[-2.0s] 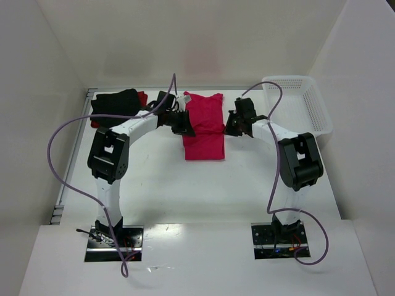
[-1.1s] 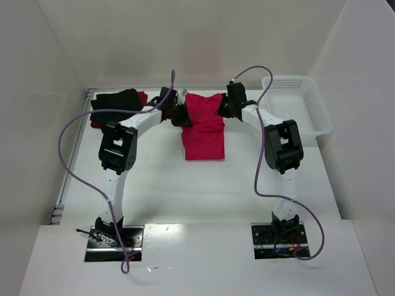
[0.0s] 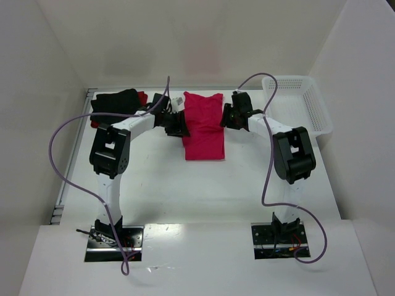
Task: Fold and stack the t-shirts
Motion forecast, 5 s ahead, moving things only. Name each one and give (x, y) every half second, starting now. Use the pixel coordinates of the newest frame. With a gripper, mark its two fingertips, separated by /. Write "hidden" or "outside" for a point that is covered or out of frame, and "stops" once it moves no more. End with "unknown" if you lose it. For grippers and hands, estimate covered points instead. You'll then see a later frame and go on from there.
robot's left gripper: (183, 136)/(189, 135) (182, 129)/(190, 128) (182, 127)/(187, 126) (183, 120)/(184, 120) (183, 114)/(187, 113) (174, 122)/(181, 120) (190, 126)/(192, 125) (189, 117)/(192, 117) (175, 118)/(185, 115) (185, 141)/(196, 139) (189, 153)/(197, 151)
robot's right gripper: (220, 125)/(228, 126) (220, 124)/(224, 125) (220, 123)/(221, 124) (220, 114)/(220, 114) (217, 110)/(222, 111) (218, 114)/(221, 114) (215, 115)/(216, 116) (214, 114)/(216, 115) (213, 107)/(229, 109) (220, 130)/(235, 133) (219, 144)/(229, 147)

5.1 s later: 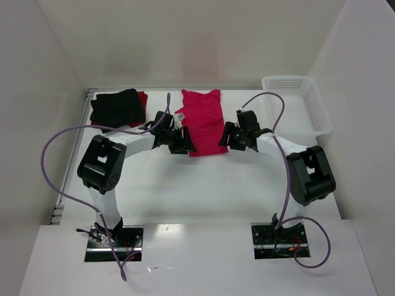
pink-red t-shirt: (204, 123) (204, 123) (203, 125) (200, 131) (196, 139) (195, 144) stops
robot's left gripper: (188, 153)/(197, 151) (195, 151)/(198, 151) (193, 155)/(193, 155) (187, 163)/(187, 163) (178, 176)/(179, 175) (173, 145)/(185, 143) (184, 159)/(185, 159) (187, 175)/(187, 175) (188, 171)/(188, 171) (190, 178)/(190, 178) (184, 175)/(185, 175)
robot's right gripper: (219, 144)/(230, 147) (220, 147)/(226, 148) (217, 149)/(218, 149) (218, 155)/(218, 155) (212, 165)/(216, 166) (204, 145)/(213, 147) (194, 136)/(195, 136) (192, 138)/(192, 138) (192, 142)/(192, 142) (191, 141)/(191, 141) (190, 128)/(192, 128)

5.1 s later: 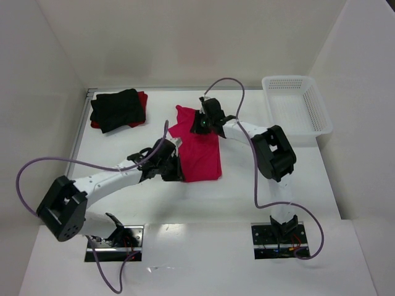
robot's left gripper: (184, 180)/(184, 180) (176, 153)/(181, 153) (184, 147)/(184, 147) (178, 145)/(178, 145) (173, 141)/(178, 140) (176, 166)/(185, 166) (181, 184)/(187, 183) (181, 183)/(187, 183) (185, 182)/(185, 182) (182, 179)/(182, 179) (176, 156)/(176, 156)
robot's right gripper: (190, 131)/(192, 131) (205, 135)/(205, 135) (208, 165)/(208, 165) (213, 175)/(213, 175) (212, 171)/(219, 172) (209, 172)/(226, 174) (216, 182)/(227, 183) (212, 178)/(222, 179) (217, 178)/(217, 178) (218, 176)/(218, 176) (212, 153)/(212, 153)

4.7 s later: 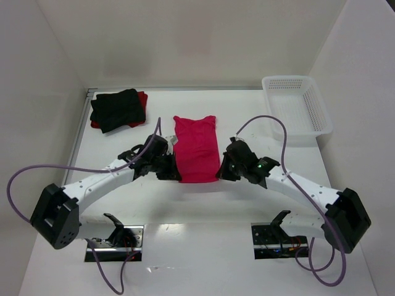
pink-red t-shirt: (196, 150) (194, 142) (194, 139) (192, 134) (193, 132) stops
robot's left gripper: (181, 179)/(181, 179) (176, 148)/(176, 148) (176, 131)/(176, 131) (178, 116)/(178, 116) (177, 120)/(179, 120) (168, 115)/(178, 113) (191, 133)/(191, 133) (193, 138)/(193, 138) (192, 141)/(192, 141) (181, 118)/(183, 117) (184, 119)/(184, 119)
robot's right gripper: (217, 175)/(217, 175) (213, 146)/(213, 146) (209, 123)/(209, 123) (208, 114)/(208, 114) (208, 118)/(210, 119) (204, 110)/(211, 112) (202, 114)/(203, 114) (196, 121)/(196, 122) (198, 108)/(199, 108) (205, 104)/(205, 104) (206, 114)/(206, 114)

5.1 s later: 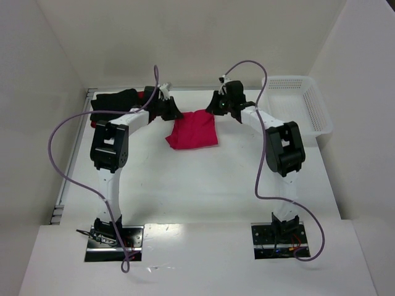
robot's left gripper: (183, 117)/(184, 117) (180, 115)/(181, 115) (172, 111)/(173, 111) (190, 111)/(193, 111) (206, 121)/(206, 121) (202, 111)/(202, 111) (200, 110)/(200, 110) (204, 133)/(204, 133) (208, 151)/(208, 151) (214, 138)/(214, 138) (210, 142)/(210, 142)
robot's right gripper: (206, 111)/(206, 111) (205, 116)/(205, 116) (208, 113)/(209, 114) (216, 113)/(216, 113) (210, 136)/(210, 136) (209, 142)/(209, 142) (212, 128)/(212, 128) (213, 122)/(213, 122) (209, 118)/(209, 118) (215, 109)/(215, 109) (205, 110)/(205, 110)

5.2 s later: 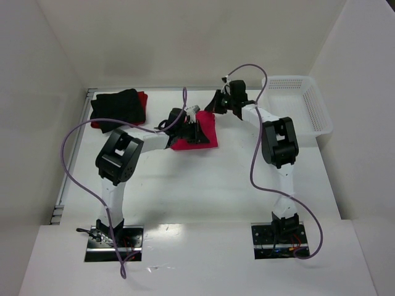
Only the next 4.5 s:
robot's left gripper: (210, 142)/(210, 142) (208, 145)/(208, 145) (197, 132)/(205, 132) (166, 130)/(180, 128) (161, 139)/(175, 135) (166, 134)/(178, 131) (173, 133)/(184, 130) (180, 131)/(191, 128) (186, 130)/(196, 127) (186, 134)/(189, 133)
robot's right gripper: (205, 110)/(205, 110) (204, 112)/(204, 112) (209, 97)/(210, 98) (217, 104)/(217, 104) (205, 124)/(205, 124) (208, 131)/(208, 131) (207, 133)/(207, 133) stops

